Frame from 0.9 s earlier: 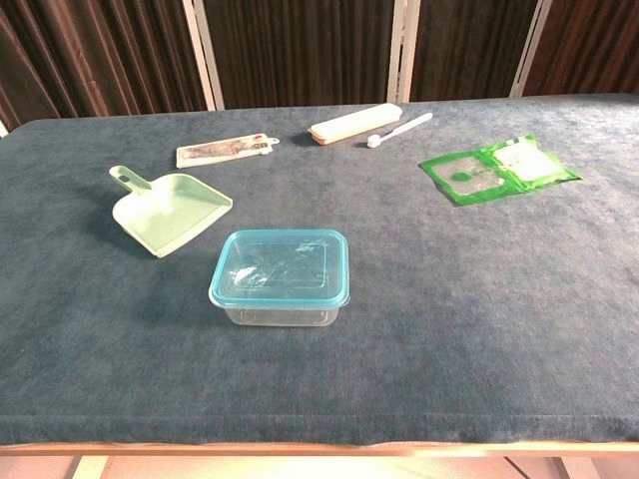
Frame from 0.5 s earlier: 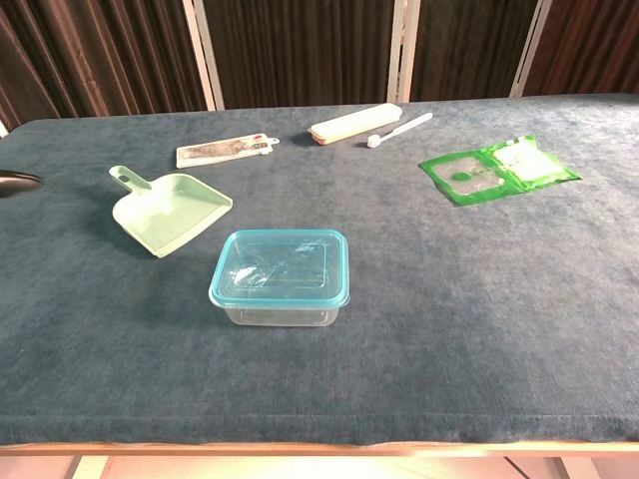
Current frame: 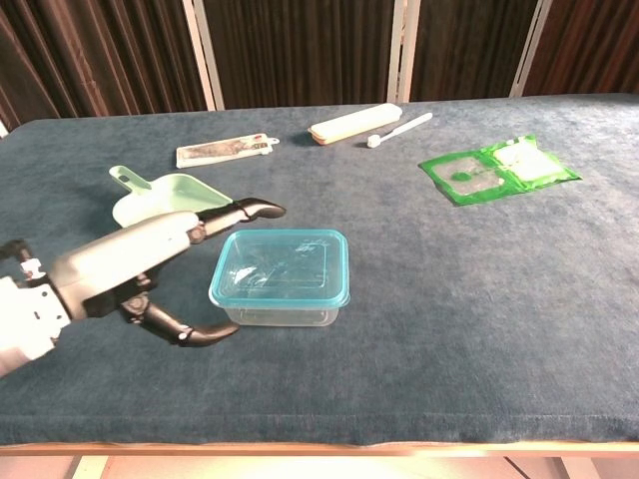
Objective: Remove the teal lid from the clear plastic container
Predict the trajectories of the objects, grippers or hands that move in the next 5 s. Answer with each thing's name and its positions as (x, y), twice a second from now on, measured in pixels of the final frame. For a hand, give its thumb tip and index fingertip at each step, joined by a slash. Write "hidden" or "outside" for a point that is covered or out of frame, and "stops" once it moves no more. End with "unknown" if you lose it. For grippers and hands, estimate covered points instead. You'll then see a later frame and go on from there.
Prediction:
teal plastic lid: (282, 266) (280, 265) (279, 263) (277, 263) (296, 279) (310, 285) (324, 289) stops
clear plastic container: (282, 278) (280, 277) (278, 275) (276, 275) (295, 291) (309, 297) (323, 301) stops
left robot hand: (239, 326)/(286, 212) (261, 316)/(304, 217) (270, 307)/(310, 221) (266, 306)/(303, 219) (286, 326)/(321, 231) (300, 333)/(334, 235) (313, 338)/(347, 239) stops
right robot hand: outside outside outside outside (637, 247)/(583, 174) (513, 302)/(473, 245) (416, 337)/(389, 290) (386, 344)/(369, 307) (378, 345)/(364, 309) (375, 340)/(364, 304) (375, 331)/(365, 295)

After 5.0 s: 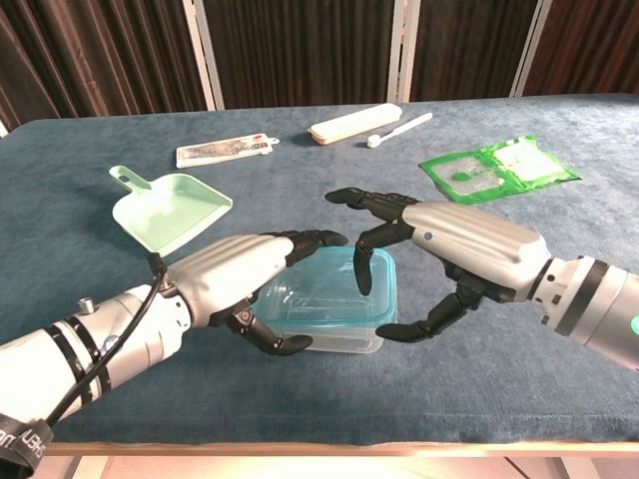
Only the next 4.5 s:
teal plastic lid: (323, 286) (319, 282) (322, 282) (319, 278) (326, 259) (332, 229) (384, 164) (495, 197) (514, 241) (508, 265)
clear plastic container: (323, 302) (319, 298) (322, 305) (323, 304) (327, 308) (326, 307) (319, 311) (313, 321) stops
left robot hand: (313, 340)/(348, 242) (307, 338)/(341, 239) (307, 345)/(342, 244) (308, 344)/(339, 241) (312, 342)/(349, 228) (298, 316)/(339, 203) (261, 269)/(298, 157) (154, 268)/(188, 168) (86, 261)/(115, 166) outside
right robot hand: (375, 331)/(365, 295) (373, 320)/(363, 282) (368, 310)/(357, 275) (366, 299)/(352, 278) (356, 258)/(363, 253) (366, 226)/(373, 217) (417, 163)/(423, 153) (527, 188)/(509, 186) (557, 265)/(493, 183) outside

